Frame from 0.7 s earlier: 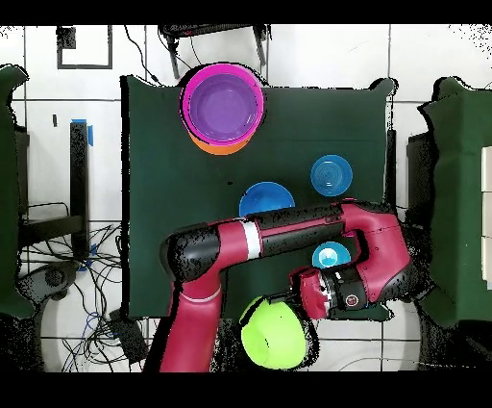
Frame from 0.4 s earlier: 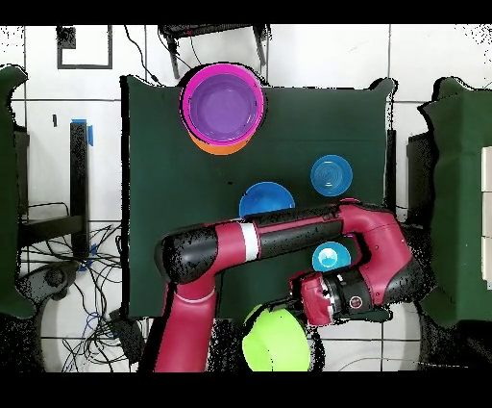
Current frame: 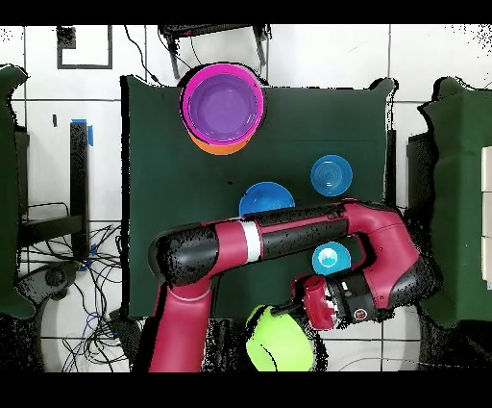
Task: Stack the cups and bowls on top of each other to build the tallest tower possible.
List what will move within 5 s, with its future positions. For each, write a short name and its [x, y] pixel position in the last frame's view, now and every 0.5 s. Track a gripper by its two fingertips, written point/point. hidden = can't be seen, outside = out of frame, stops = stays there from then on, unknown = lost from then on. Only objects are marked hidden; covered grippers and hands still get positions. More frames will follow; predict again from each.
lime green bowl: [280, 341] [280, 335] [281, 330] [279, 324] [275, 314] [274, 297] [274, 281] [272, 269] [267, 255] [264, 244] [266, 238]
gripper: [275, 314]/[275, 314] [276, 311]/[276, 311] [279, 312]/[279, 312] [279, 310]/[279, 310] [276, 305]/[276, 305] [272, 285]/[272, 285] [275, 275]/[275, 275] [275, 261]/[275, 261] [270, 244]/[270, 244] [275, 232]/[275, 232] [287, 232]/[287, 232]

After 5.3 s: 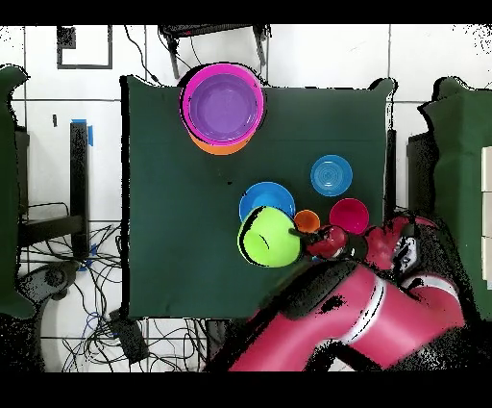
lime green bowl: [269, 236] [260, 212] [228, 210] [221, 208] [225, 204] [237, 189] [240, 157] [234, 137] [236, 129] [228, 128] [227, 119]
gripper: [292, 229]/[292, 229] [288, 203]/[288, 203] [255, 199]/[255, 199] [247, 197]/[247, 197] [252, 193]/[252, 193] [269, 181]/[269, 181] [271, 146]/[271, 146] [265, 125]/[265, 125] [270, 118]/[270, 118] [262, 117]/[262, 117] [258, 107]/[258, 107]

